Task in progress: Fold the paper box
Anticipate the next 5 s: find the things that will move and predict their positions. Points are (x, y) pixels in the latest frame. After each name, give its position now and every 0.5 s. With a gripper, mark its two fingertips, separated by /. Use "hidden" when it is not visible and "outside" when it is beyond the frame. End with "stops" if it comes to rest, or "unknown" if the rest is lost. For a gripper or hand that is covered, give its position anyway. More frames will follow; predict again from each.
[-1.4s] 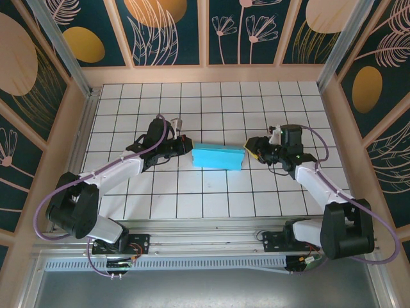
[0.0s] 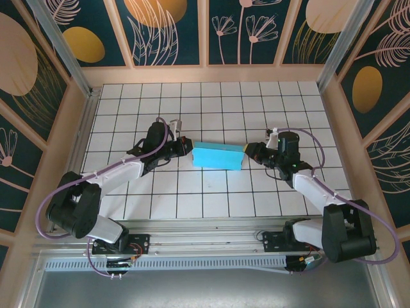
light blue paper box: (218, 156) (218, 157) (218, 159) (215, 169) (211, 180) (211, 169) (208, 144) (206, 118) stops
robot's left gripper: (191, 146)/(191, 146) (189, 147)/(191, 147) (186, 151)/(191, 150) (184, 168)/(189, 166) (178, 174)/(186, 172) (186, 170)/(194, 168) (188, 143)/(193, 142) (182, 116)/(188, 113) (167, 105)/(176, 101) (118, 136)/(140, 131) (105, 144)/(127, 139)
robot's right gripper: (245, 150)/(246, 151) (246, 149)/(248, 151) (241, 148)/(246, 151) (240, 160)/(244, 163) (238, 180)/(246, 185) (232, 180)/(237, 184) (231, 143)/(235, 147) (222, 109)/(228, 113) (261, 91)/(272, 97) (277, 140)/(296, 144) (277, 139)/(298, 143)

